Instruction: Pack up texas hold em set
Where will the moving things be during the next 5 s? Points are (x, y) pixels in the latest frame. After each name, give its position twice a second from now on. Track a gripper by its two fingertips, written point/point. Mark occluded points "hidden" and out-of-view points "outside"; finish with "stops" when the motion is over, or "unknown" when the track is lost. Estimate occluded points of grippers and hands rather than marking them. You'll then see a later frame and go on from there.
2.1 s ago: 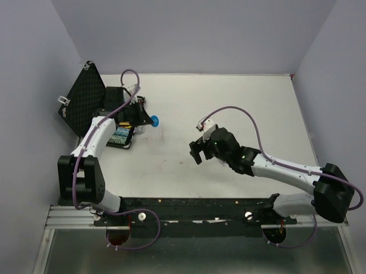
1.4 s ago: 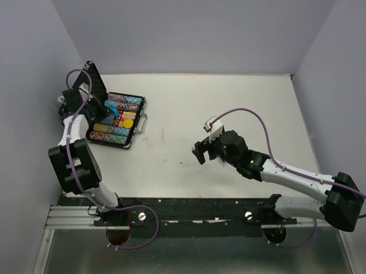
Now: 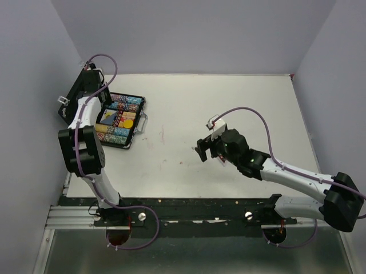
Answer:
robot's left gripper: (109, 103)/(109, 103) (106, 113)/(106, 113) (103, 114)/(110, 115) (106, 112)/(118, 113) (123, 100)/(137, 101) (132, 124)/(145, 125) (134, 123)/(147, 124) (135, 123)/(148, 124) (136, 123)/(148, 124) (153, 129)/(163, 130) (171, 141)/(179, 139)
robot's right gripper: (195, 148)/(211, 137) (193, 151)/(209, 139) (194, 151)/(209, 139) (194, 149)/(210, 138) (213, 143)/(231, 140) (216, 154)/(234, 152) (213, 153)/(231, 151) (213, 155)/(230, 153) (214, 154)/(229, 154) (207, 152)/(221, 149) (186, 159)/(197, 148)

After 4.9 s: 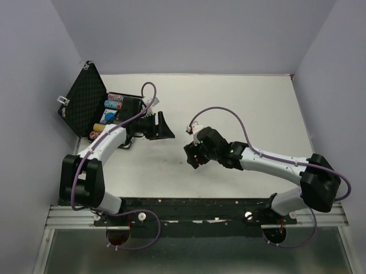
red triangular button: hidden hidden hidden hidden hidden (150, 126) (116, 119) stops
robot's left gripper: (167, 138)/(175, 136) (183, 148)/(189, 147) (190, 155)/(192, 155) (192, 156)/(192, 156) (186, 149)/(186, 149) (140, 123)/(140, 123) (116, 120)/(116, 120) (115, 119)/(115, 119) (111, 122)/(117, 118) (111, 123)/(119, 119) (114, 110)/(124, 108)
robot's right gripper: (189, 160)/(200, 150) (184, 158)/(195, 147) (184, 158)/(195, 147) (185, 159)/(195, 148) (183, 157)/(197, 144) (189, 155)/(205, 143) (191, 154)/(207, 142) (191, 154)/(207, 142) (191, 154)/(207, 142) (191, 154)/(207, 142) (194, 151)/(210, 141)

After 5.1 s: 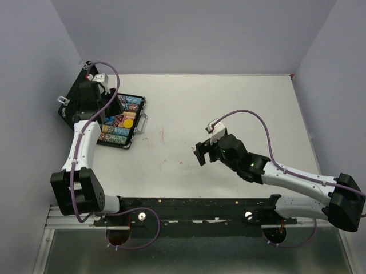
black poker case: (101, 111) (101, 111) (101, 111) (102, 111) (105, 112) (113, 117) (117, 119) stops
robot's left gripper: (112, 108)/(121, 106) (74, 105)/(87, 100) (60, 114)/(75, 105) (55, 114)/(71, 103) (66, 113)/(80, 103) (90, 106)/(106, 100) (103, 117)/(117, 112) (120, 124)/(125, 123) (118, 121)/(124, 119) (113, 114)/(120, 113) (113, 114)/(120, 112)
robot's right gripper: (195, 150)/(211, 140) (200, 144)/(218, 139) (193, 142)/(211, 137) (191, 144)/(208, 139) (192, 143)/(209, 138) (192, 145)/(209, 140) (195, 143)/(212, 138) (195, 148)/(212, 143) (163, 142)/(176, 138) (130, 137)/(136, 134) (124, 138)/(130, 135)

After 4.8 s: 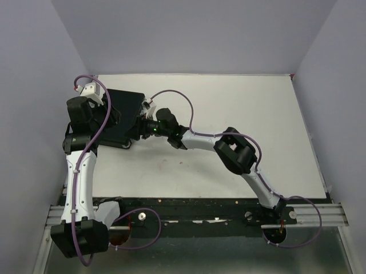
robot's left gripper: (113, 114)/(120, 112) (113, 114)/(120, 112) (114, 114)/(121, 113) (114, 114)/(121, 113) (114, 114)/(121, 113) (114, 114)/(121, 113) (114, 114)/(121, 113) (116, 119)/(122, 117) (122, 129)/(125, 128) stops
robot's right gripper: (123, 137)/(129, 134) (127, 143)/(133, 141) (132, 146)/(138, 144) (127, 135)/(134, 131) (127, 139)/(133, 136) (128, 141)/(134, 139) (131, 146)/(137, 144) (141, 146)/(147, 143) (161, 139)/(168, 137) (165, 140)/(172, 138) (167, 140)/(174, 138)

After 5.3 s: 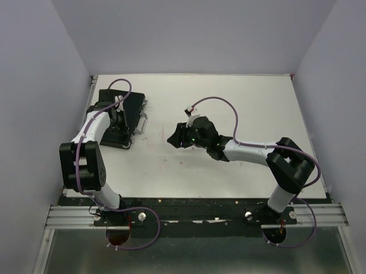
robot's left gripper: (125, 134)/(128, 133) (127, 122)/(130, 122) (142, 97)/(145, 96) (151, 99)/(154, 98) (147, 102)/(150, 101) (144, 95)/(150, 93) (147, 102)/(151, 99) (149, 103)/(153, 101) (150, 104)/(155, 102) (146, 98)/(158, 95) (136, 104)/(152, 102)
robot's right gripper: (167, 140)/(174, 138) (175, 137)/(182, 135) (189, 132)/(196, 131) (195, 134)/(202, 132) (197, 136)/(204, 134) (198, 137)/(205, 135) (198, 137)/(205, 136) (198, 138)/(206, 137) (199, 139)/(206, 137) (188, 128)/(196, 127) (164, 116)/(170, 116)

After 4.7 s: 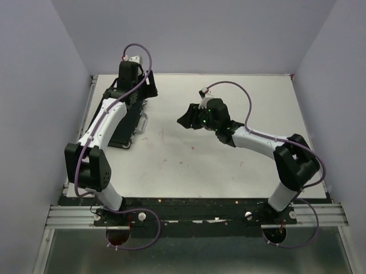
robot's left gripper: (140, 93)/(156, 91) (134, 108)/(150, 108) (133, 116)/(149, 117) (132, 115)/(148, 116) (131, 114)/(147, 115) (131, 114)/(147, 115) (131, 115)/(146, 115) (127, 111)/(141, 109) (134, 88)/(145, 85) (138, 100)/(148, 96) (131, 94)/(144, 89)
robot's right gripper: (177, 121)/(184, 120) (156, 112)/(162, 112) (143, 104)/(147, 104) (139, 99)/(143, 99) (141, 106)/(145, 106) (142, 110)/(146, 111) (144, 116)/(148, 117) (159, 110)/(164, 110) (187, 115)/(194, 113) (199, 120)/(206, 119) (212, 117)/(220, 116)

